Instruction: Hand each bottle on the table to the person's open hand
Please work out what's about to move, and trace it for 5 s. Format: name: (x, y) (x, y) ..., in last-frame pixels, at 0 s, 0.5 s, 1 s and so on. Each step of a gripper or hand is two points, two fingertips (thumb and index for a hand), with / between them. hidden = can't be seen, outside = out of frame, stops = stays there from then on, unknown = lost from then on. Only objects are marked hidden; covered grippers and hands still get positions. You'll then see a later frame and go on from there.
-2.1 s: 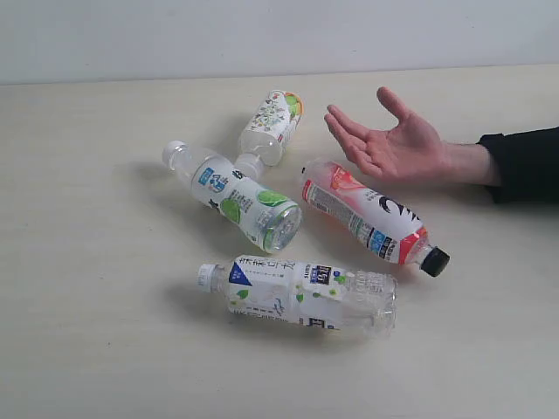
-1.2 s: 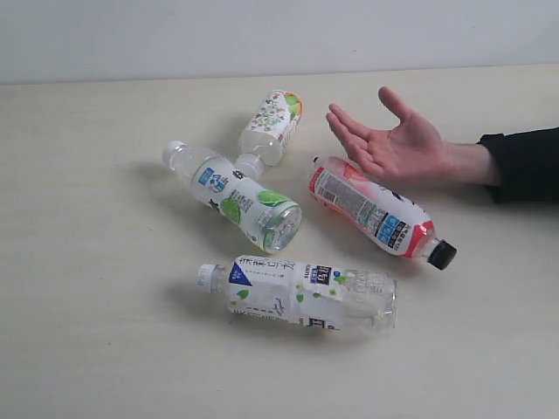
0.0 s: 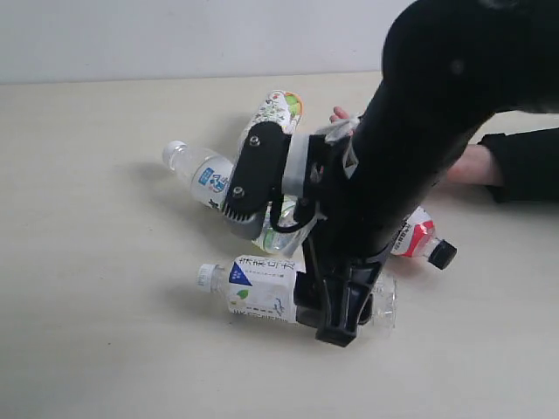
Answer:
clear bottle with white and blue label: (300, 295) (300, 295) (300, 295) (309, 302) (327, 310) (381, 251) (468, 175) (491, 140) (430, 129) (418, 132) (416, 134)
robot's right gripper: (304, 321)/(316, 245) (306, 331)/(317, 251) (305, 350)/(315, 274) (310, 343)/(317, 287) (331, 359)/(339, 300) (326, 348)/(348, 278) (458, 195)/(516, 148) (446, 160)/(504, 143) (392, 141)/(438, 125) (390, 151)/(434, 134) (389, 156)/(432, 139)

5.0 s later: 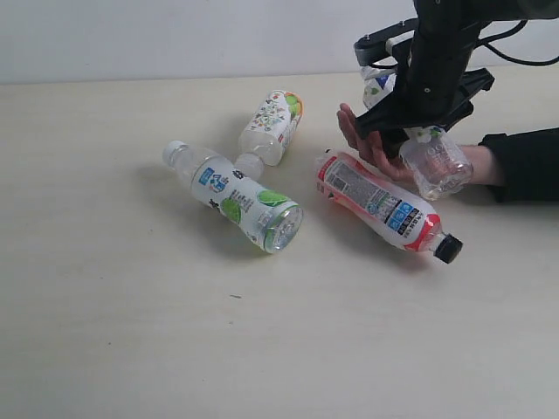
clear bottle with white and blue label: (416, 134) (411, 136) (407, 136) (450, 88) hidden hidden hidden hidden hidden hidden hidden
person's hand: (396, 89)/(342, 106) (397, 88)/(341, 107) (398, 87)/(341, 108) (429, 42)/(388, 54) outside outside outside outside (404, 69)/(356, 72) (403, 71)/(351, 77) (401, 73)/(346, 82)
robot's right gripper: (389, 156)/(432, 139) (382, 157)/(439, 135) (391, 100)/(466, 72) (506, 129)/(508, 128) outside outside outside outside outside (440, 161)/(457, 153) (384, 211)/(425, 178)

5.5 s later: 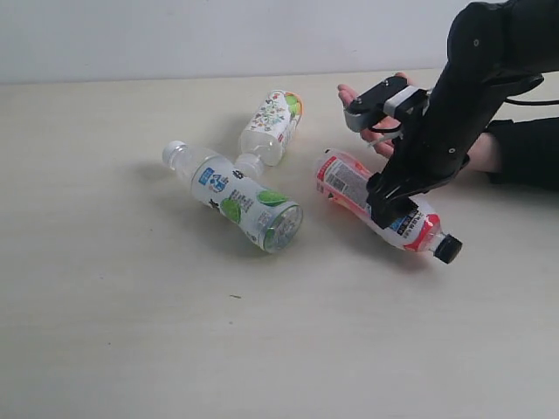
pink bottle with black cap: (383, 205) (384, 204) (391, 197) (407, 177) (435, 130) (430, 124) (416, 133) (412, 137) (381, 140) (391, 79) hidden
person's hand: (400, 75)/(341, 86) (398, 75)/(342, 85) (399, 77)/(344, 85) (399, 80)/(345, 89) (395, 88)/(341, 105) (394, 91)/(338, 114) (393, 93)/(339, 119) (393, 93)/(338, 121) (389, 96)/(327, 141) (409, 49)/(341, 90) outside
robot's right gripper: (377, 226)/(416, 194) (373, 234)/(411, 202) (379, 240)/(412, 214) (391, 210)/(431, 185) (431, 154)/(484, 129) (401, 150)/(451, 132) (400, 163)/(448, 146) (395, 157)/(465, 132) (447, 83)/(482, 71) outside outside

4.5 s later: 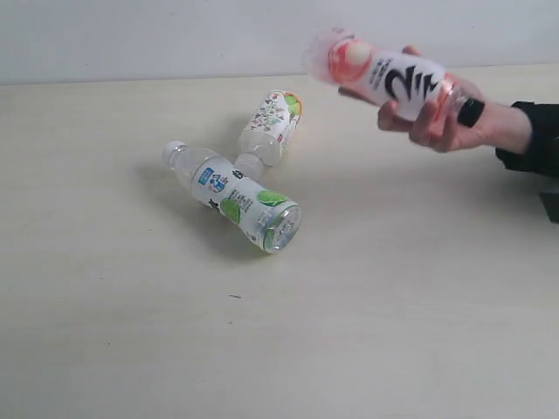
person's hand: (409, 49)/(341, 90) outside outside outside (424, 42)/(381, 61) (388, 93)/(332, 128) (386, 98)/(330, 134) stops

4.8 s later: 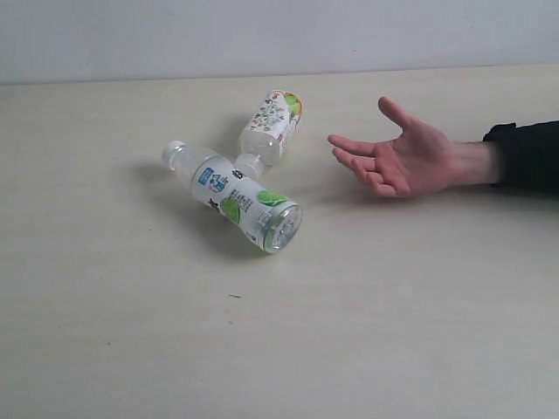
bottle with colourful floral label: (270, 131) (270, 131) (270, 131) (270, 131) (270, 131) (264, 133) (261, 97) (262, 31) (343, 104) (441, 120) hidden
bottle with lime label: (236, 197) (236, 197) (236, 197) (236, 197) (236, 197) (233, 199) (237, 196) (256, 182) (266, 174) (270, 170) (272, 169)
robot's left gripper: outside outside (106, 40)/(106, 40) (265, 54)/(310, 76) (270, 96)/(319, 120) (254, 115)/(302, 136) (263, 120)/(295, 136) (249, 16)/(304, 17) (320, 104)/(388, 94) (441, 130)/(514, 112) (422, 146)/(480, 128)

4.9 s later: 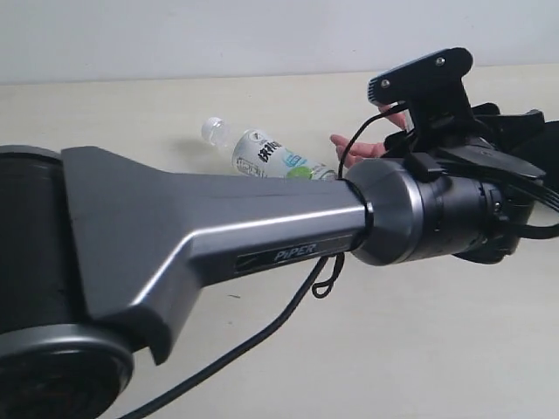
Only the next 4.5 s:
bottle with colourful floral label: hidden (412, 138) (411, 136) (403, 130) hidden hidden hidden hidden hidden hidden
person's hand: (381, 104)/(333, 138) (382, 103)/(337, 135) (385, 101)/(339, 134) (389, 96)/(339, 133) outside outside outside outside outside outside
robot's left gripper: (430, 144)/(492, 125) (408, 153)/(461, 136) (403, 156)/(491, 130) (417, 100)/(529, 78) (455, 67)/(457, 67) outside (74, 90)/(75, 90) outside stops

